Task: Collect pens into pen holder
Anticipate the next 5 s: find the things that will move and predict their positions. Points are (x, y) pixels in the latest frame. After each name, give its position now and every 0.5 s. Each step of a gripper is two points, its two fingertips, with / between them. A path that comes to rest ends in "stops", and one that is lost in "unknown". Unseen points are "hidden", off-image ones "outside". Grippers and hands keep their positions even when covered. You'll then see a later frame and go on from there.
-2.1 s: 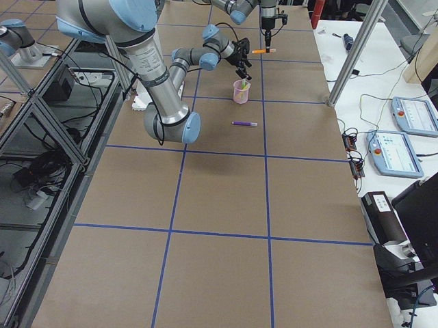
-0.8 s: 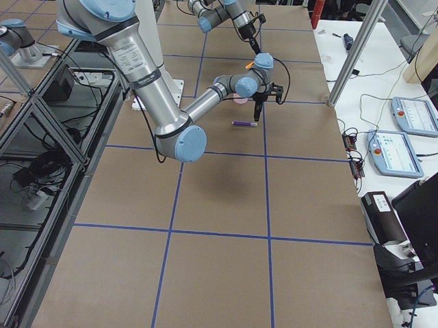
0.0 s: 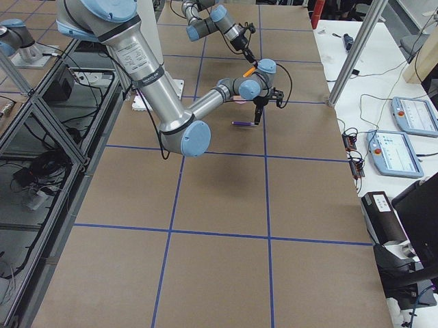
orange pen: (251, 70) hidden hidden hidden hidden hidden hidden hidden (242, 89) stops
robot's left gripper: (258, 68)/(259, 69) (261, 68)/(261, 69) (264, 74)/(264, 75) (263, 74)/(263, 75) (260, 76)/(260, 77) (255, 79)/(255, 80) (255, 79)/(255, 81) (253, 75)/(253, 81) (255, 68)/(254, 73) (263, 55)/(262, 60) (265, 50)/(263, 55)

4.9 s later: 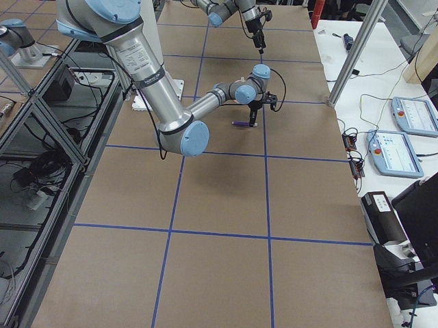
purple pen: (244, 124) (244, 124) (244, 124) (244, 124) (244, 124) (245, 123) (246, 121) (247, 118) (256, 100) (262, 84) (256, 81)
robot's left gripper: (265, 50)/(263, 55) (265, 49)/(263, 54) (265, 49)/(263, 54) (265, 49)/(263, 55) (265, 50)/(263, 55) (265, 50)/(263, 55) (265, 49)/(263, 55) (265, 49)/(263, 55) (269, 43)/(267, 50) (271, 33)/(268, 40) (272, 30)/(269, 37)
robot's right gripper: (252, 119)/(251, 127) (252, 120)/(251, 128) (252, 121)/(251, 128) (251, 121)/(251, 128) (251, 122)/(250, 128) (251, 124)/(250, 128) (251, 124)/(251, 127) (253, 119)/(253, 121) (262, 101)/(262, 103) (271, 78)/(271, 81) (267, 66)/(267, 69)

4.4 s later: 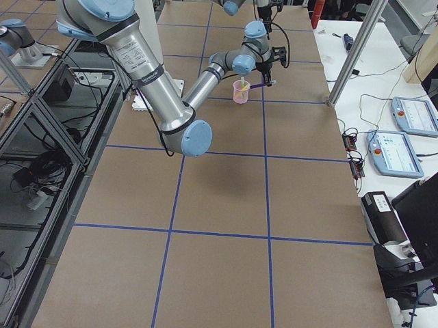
purple pen: (263, 85) (257, 81) (252, 78) (247, 76) (245, 84) (242, 91) (242, 92) (242, 92) hidden (242, 92) (242, 92)
robot's left gripper: (271, 35)/(268, 42) (271, 30)/(269, 37) (271, 30)/(269, 38) (271, 31)/(269, 38) (271, 31)/(269, 39) (272, 32)/(269, 39) (277, 21)/(274, 28) (280, 6)/(276, 13) outside outside outside
robot's right gripper: (269, 84)/(269, 86) (269, 67)/(269, 70) (258, 67)/(258, 70) (253, 72)/(253, 74) (251, 75)/(251, 77) (247, 69)/(249, 78) (251, 66)/(253, 77) (263, 91)/(268, 101) (268, 127)/(276, 142) (258, 167)/(264, 186) (252, 187)/(255, 209)

